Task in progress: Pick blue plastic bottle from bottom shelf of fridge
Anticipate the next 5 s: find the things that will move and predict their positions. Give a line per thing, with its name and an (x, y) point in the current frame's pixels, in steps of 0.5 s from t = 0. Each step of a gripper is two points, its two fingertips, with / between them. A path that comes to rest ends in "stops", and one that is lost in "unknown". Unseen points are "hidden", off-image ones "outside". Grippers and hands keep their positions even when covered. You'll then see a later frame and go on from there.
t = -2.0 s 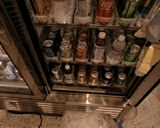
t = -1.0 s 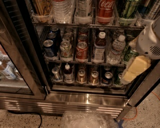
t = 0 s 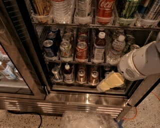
robot gripper: (98, 90)/(118, 60) (95, 91)/(116, 62) (83, 93)/(106, 68) (74, 92)/(99, 68) (64, 91)/(92, 68) (53, 94)/(85, 72) (40, 103)/(74, 83) (39, 103)/(74, 84) (40, 108)/(74, 91) (42, 112)/(75, 97) (43, 107)/(74, 96)

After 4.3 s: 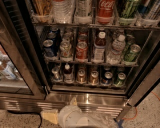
robot gripper: (41, 113)/(75, 97) (43, 108)/(74, 97) (45, 103)/(73, 96) (47, 98)/(74, 95) (55, 89)/(81, 91) (56, 85)/(81, 86) (55, 83)/(81, 84) (55, 82)/(80, 83) (58, 81)/(78, 80) (59, 80)/(77, 80) (60, 79)/(75, 78)

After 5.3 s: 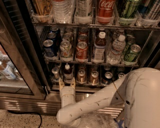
robot gripper: (60, 78)/(74, 78) (61, 77)/(74, 76) (62, 76)/(74, 75) (63, 75)/(74, 74) (63, 73)/(75, 73) (63, 72)/(75, 72) (63, 72)/(75, 72) stops

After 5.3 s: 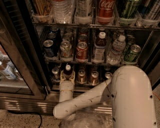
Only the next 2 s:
dark plastic bottle with blue label and white cap: (68, 73) (71, 72) (73, 71) (76, 72) (78, 72)
robot gripper: (62, 71)/(74, 71) (65, 70)/(77, 70) (67, 71)/(79, 70) (69, 71)/(82, 71) (72, 72)/(84, 72)

